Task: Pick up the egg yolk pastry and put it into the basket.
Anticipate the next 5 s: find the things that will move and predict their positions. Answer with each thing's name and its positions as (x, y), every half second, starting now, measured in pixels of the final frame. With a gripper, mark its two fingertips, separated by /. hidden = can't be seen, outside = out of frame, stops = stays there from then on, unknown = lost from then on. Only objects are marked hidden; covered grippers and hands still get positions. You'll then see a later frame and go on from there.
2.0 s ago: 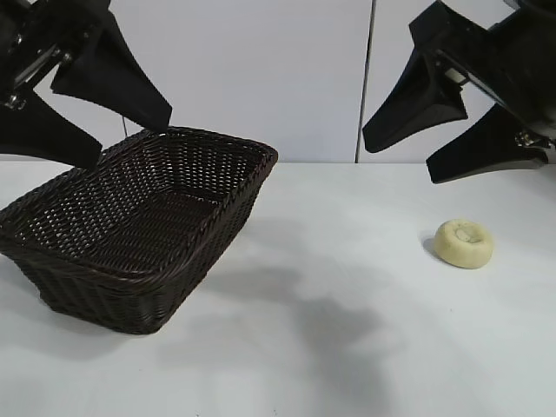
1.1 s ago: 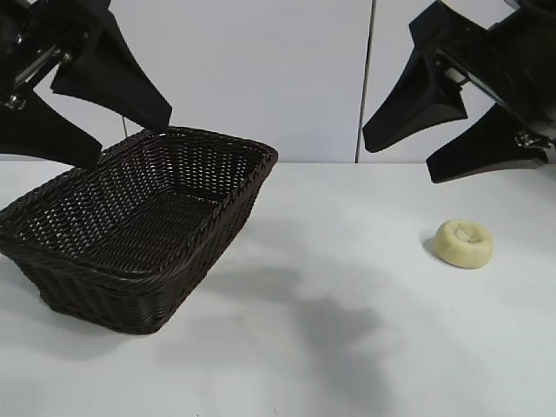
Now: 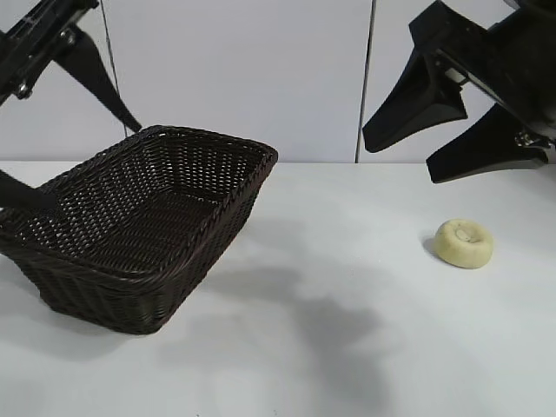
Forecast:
dark brown wicker basket: (139, 228) (139, 228) (139, 228) (139, 228) (141, 228) (169, 218) (220, 190) (254, 219) (243, 224) stops
left gripper: (139, 130)/(59, 211) (75, 157)/(2, 238) (83, 191)/(7, 275) (109, 240)/(45, 319) (90, 269)/(69, 286) (94, 244)/(78, 260) (99, 211)/(80, 216) (134, 216)/(113, 219) (130, 219)/(110, 221) stops

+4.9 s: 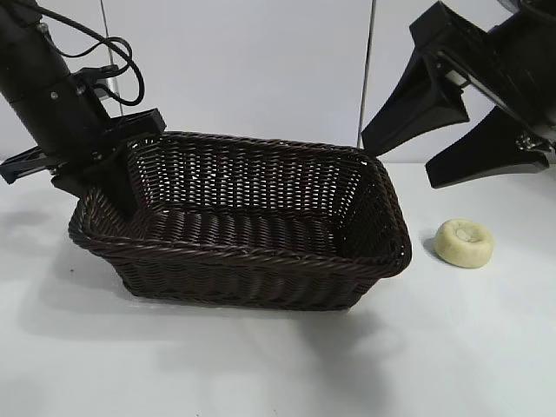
dark brown wicker basket: (241, 222) (248, 238) stops
left gripper: (131, 217)/(110, 220) (134, 238)/(113, 241) (91, 205)/(68, 206) (48, 171)/(23, 172) (14, 143)/(0, 143) outside outside outside outside outside outside
right gripper: (366, 151)/(430, 182) (366, 151)/(430, 182) (366, 151)/(430, 182) (366, 151)/(430, 182) (366, 151)/(430, 182) (366, 151)/(430, 182) (366, 152)/(430, 183) (365, 156)/(429, 187) (408, 133)/(478, 155) (445, 125)/(518, 139) (453, 182)/(520, 197)

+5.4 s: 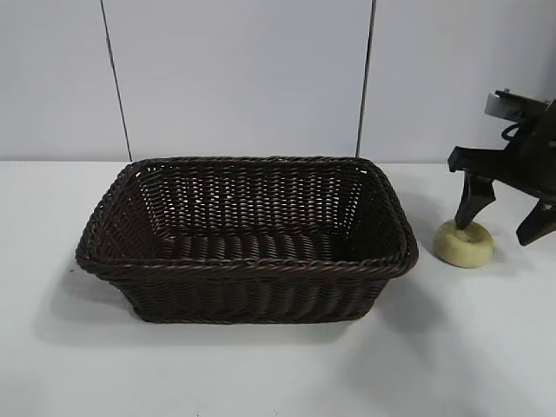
yellow egg yolk pastry: (463, 243) (465, 243) (474, 220) (446, 155) (332, 129) (241, 197) (244, 243) (251, 246) stops
right gripper: (460, 227)/(521, 242) (474, 236)/(503, 242) (482, 211)/(496, 212) (451, 140)/(465, 140) (337, 112)/(351, 112) (243, 184)/(257, 183) (232, 201)/(268, 199) (300, 150)/(355, 148) (417, 139)/(461, 137) (517, 155)/(540, 155) outside

